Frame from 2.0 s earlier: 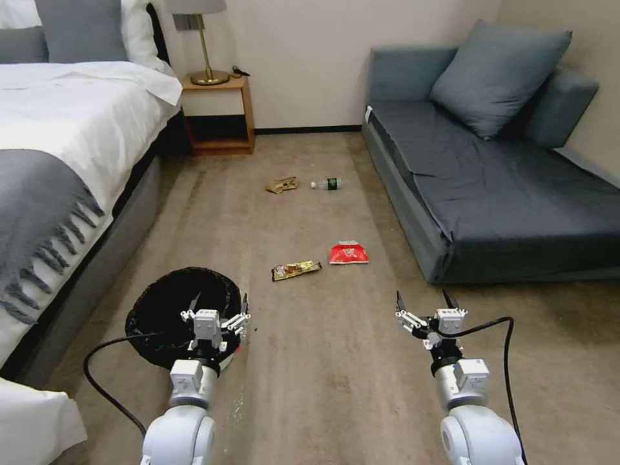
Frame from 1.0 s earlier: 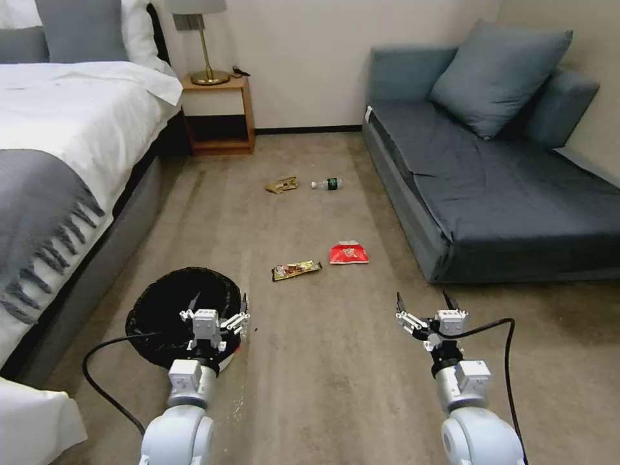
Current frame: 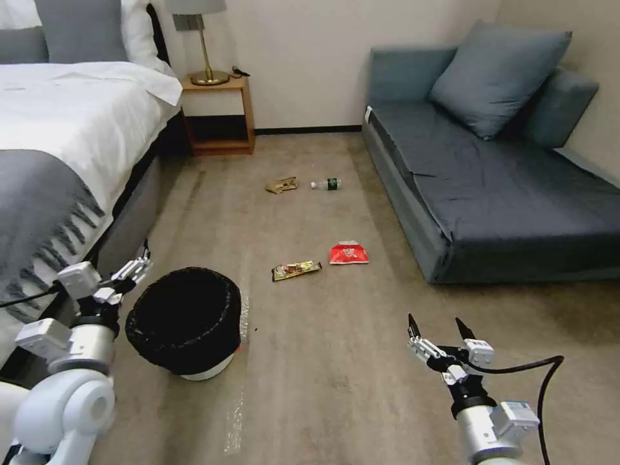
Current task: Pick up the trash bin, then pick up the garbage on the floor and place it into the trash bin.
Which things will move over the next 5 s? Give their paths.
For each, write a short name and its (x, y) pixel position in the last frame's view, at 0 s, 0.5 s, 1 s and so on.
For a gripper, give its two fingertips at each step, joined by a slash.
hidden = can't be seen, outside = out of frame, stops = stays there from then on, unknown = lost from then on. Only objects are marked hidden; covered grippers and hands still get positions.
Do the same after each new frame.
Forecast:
trash bin with black liner: (184, 323) (184, 323) (184, 323) (184, 323) (185, 323) (185, 322) (182, 311) (167, 296) (152, 299) (153, 301) (154, 304)
robot's left gripper: (99, 256)/(146, 241) (94, 273)/(141, 257) (94, 304)/(141, 288) (111, 329)/(151, 310) (133, 327)/(158, 313) (147, 323)/(153, 319) (143, 315)/(146, 313) (119, 288)/(122, 287) (99, 300)/(102, 299) (102, 312)/(105, 311) (103, 308)/(107, 307)
robot's right gripper: (458, 321)/(412, 316) (456, 319)/(411, 314) (460, 320)/(415, 315) (464, 321)/(418, 316) (458, 317)/(413, 314) (452, 313)/(409, 311) (446, 319)/(405, 313) (443, 319)/(402, 314) (443, 324)/(401, 321) (438, 324)/(396, 322) (437, 324)/(395, 322)

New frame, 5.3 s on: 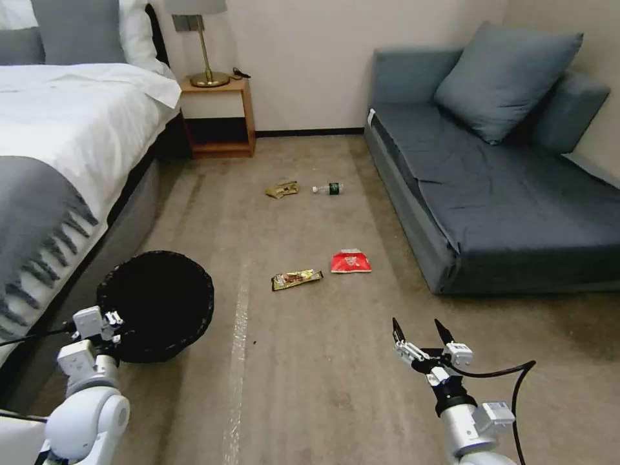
trash bin with black liner: (155, 306) (156, 303) (158, 305) (159, 306) (158, 307) (157, 307) (155, 304) (147, 303) (145, 305) (147, 308) (143, 311)
yellow snack wrapper: (296, 280) (296, 293) (295, 306) (294, 324) (292, 345) (291, 368) (291, 378) stops
red and white snack bag: (351, 262) (352, 273) (353, 286) (355, 302) (357, 321) (360, 341) (361, 350) stops
robot's right gripper: (437, 322)/(396, 320) (436, 317)/(395, 315) (434, 317)/(394, 316) (434, 316)/(394, 316) (429, 316)/(390, 316) (423, 314)/(384, 315) (411, 309)/(373, 315) (398, 287)/(367, 302) (347, 278)/(330, 300) (305, 331)/(297, 361) (302, 349)/(294, 381)

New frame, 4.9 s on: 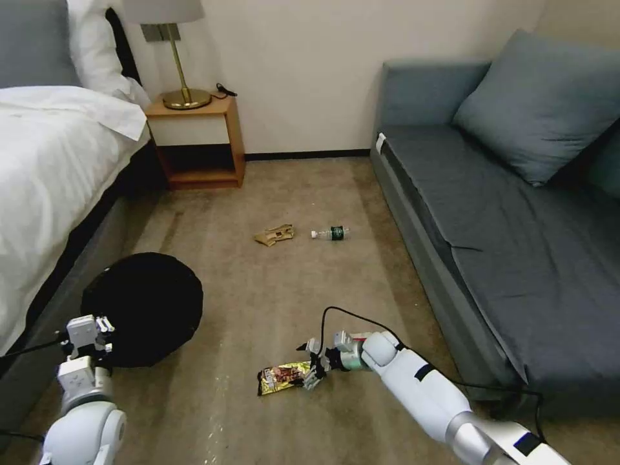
trash bin with black liner: (142, 310) (145, 313) (146, 315) (145, 314) (144, 314) (142, 313) (142, 313) (145, 314) (153, 308) (163, 293) (174, 290)
yellow snack wrapper: (291, 378) (291, 378) (291, 377) (289, 376) (287, 374) (286, 373) (284, 358) (268, 313) (215, 257) (160, 260) (160, 269)
robot's left gripper: (92, 305)/(96, 304) (98, 307)/(102, 306) (96, 310)/(100, 309) (96, 310)/(100, 309) (95, 309)/(99, 308) (94, 309)/(97, 308) (92, 310)/(96, 309) (94, 311)/(97, 309) (105, 308)/(108, 307) (116, 287)/(119, 287) (128, 281)/(132, 280)
robot's right gripper: (299, 350)/(291, 382) (311, 347)/(304, 380) (311, 363)/(306, 399) (314, 348)/(307, 382) (307, 354)/(303, 377) (302, 362)/(300, 374) (301, 368)/(301, 368) (292, 330)/(292, 330) (228, 267)/(228, 267) (172, 282)/(171, 283) (176, 295)/(176, 295)

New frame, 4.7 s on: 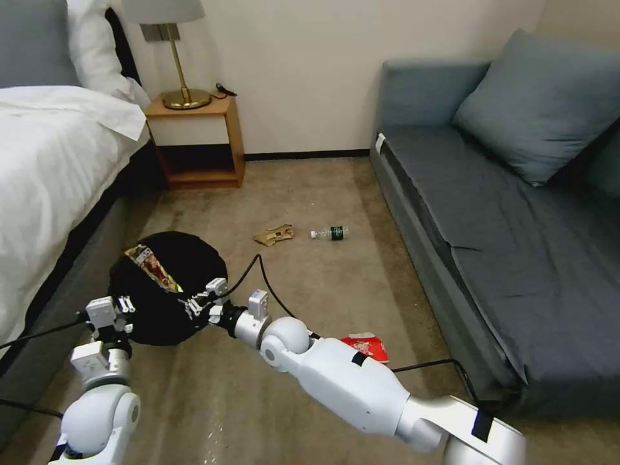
trash bin with black liner: (168, 288) (178, 292) (175, 295) (170, 295) (164, 295) (168, 299) stops
yellow snack wrapper: (155, 270) (163, 268) hidden hidden (183, 320) (186, 323) stops
red and white snack bag: (361, 350) (361, 350) (361, 350) (361, 350) (361, 350) (361, 350) (361, 350) (359, 350) (333, 336) (291, 313) (250, 290)
robot's left gripper: (119, 283)/(122, 283) (130, 285)/(133, 285) (125, 288)/(129, 287) (117, 290)/(121, 289) (112, 292)/(115, 291) (117, 294)/(121, 293) (120, 293)/(123, 293) (114, 293)/(117, 292) stops
robot's right gripper: (172, 293)/(172, 293) (184, 291)/(181, 293) (205, 288)/(184, 304) (227, 273)/(196, 298) (303, 288)/(279, 314) (358, 322)/(345, 352) (363, 327)/(351, 356) (356, 334)/(349, 352) (348, 342)/(347, 343) (339, 331)/(339, 331) (275, 284)/(275, 284)

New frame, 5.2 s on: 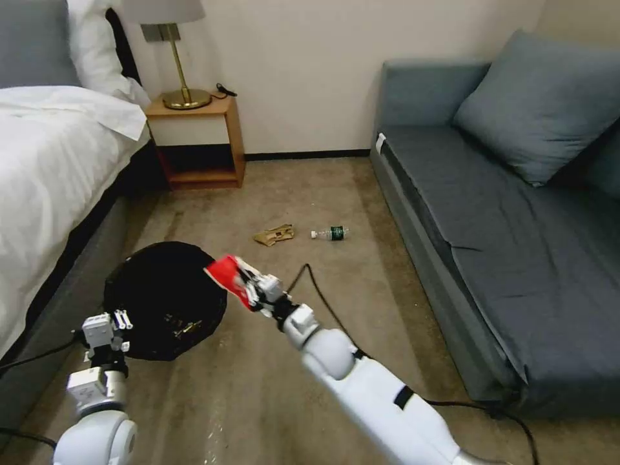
trash bin with black liner: (166, 300) (169, 301) (172, 302) (173, 301) (173, 303) (167, 302) (158, 301) (151, 302) (149, 309) (147, 316) (148, 318)
yellow snack wrapper: (183, 325) (187, 326) (190, 326) (191, 326) hidden hidden hidden (161, 331) (160, 338) (159, 345) (160, 347)
red and white snack bag: (233, 281) (210, 281) (186, 281) (189, 280) (188, 288) (178, 296) (168, 302) (159, 309) (157, 316) (156, 323) (157, 324)
robot's left gripper: (113, 294)/(117, 293) (118, 294)/(122, 293) (120, 294)/(124, 294) (121, 295)/(125, 294) (121, 297)/(124, 296) (126, 299)/(129, 298) (111, 300)/(114, 299) (99, 298)/(102, 297) (94, 310)/(98, 309) (97, 316)/(101, 314) (96, 319)/(100, 318)
robot's right gripper: (246, 273)/(246, 273) (196, 252)/(196, 252) (185, 271)/(185, 271) (194, 272)/(176, 286) (193, 282)/(156, 315) (178, 283)/(140, 321) (225, 261)/(187, 286) (289, 259)/(254, 273) (316, 281)/(283, 294) (312, 290)/(279, 305) (314, 294)/(281, 309)

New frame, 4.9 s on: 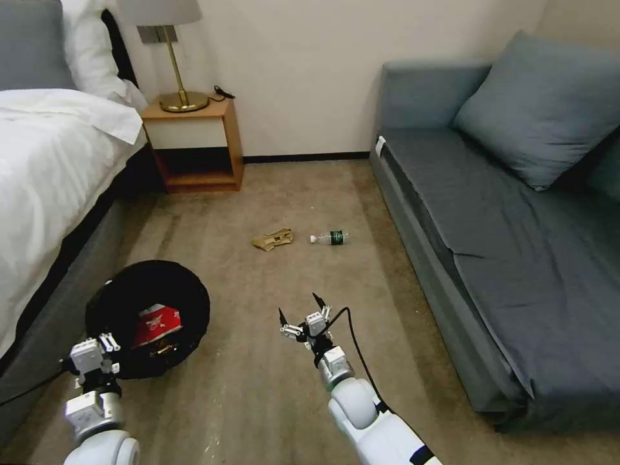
trash bin with black liner: (147, 319) (150, 315) (154, 316) (152, 319) (152, 320) (152, 322) (151, 324) (151, 325) (147, 327) (141, 330) (136, 337)
yellow snack wrapper: (159, 348) (163, 342) (166, 344) (165, 347) (165, 349) (164, 350) (164, 352) (164, 354) (159, 355) (154, 357) (147, 366)
red and white snack bag: (156, 325) (159, 321) (161, 323) (160, 327) (160, 328) (160, 330) (159, 331) (159, 332) (154, 333) (149, 335) (143, 343)
robot's left gripper: (96, 318)/(100, 317) (100, 315)/(104, 314) (105, 316)/(108, 314) (104, 320)/(108, 319) (104, 320)/(107, 319) (104, 325)/(107, 323) (103, 324)/(107, 323) (103, 326)/(107, 325) (92, 327)/(96, 326) (94, 325)/(98, 324) (90, 337)/(93, 336)
robot's right gripper: (313, 295)/(280, 310) (316, 294)/(284, 309) (317, 292)/(285, 307) (314, 294)/(283, 310) (315, 295)/(283, 311) (314, 297)/(284, 315) (309, 293)/(279, 313) (314, 275)/(284, 295) (286, 260)/(268, 288) (268, 280)/(262, 311) (288, 292)/(282, 322)

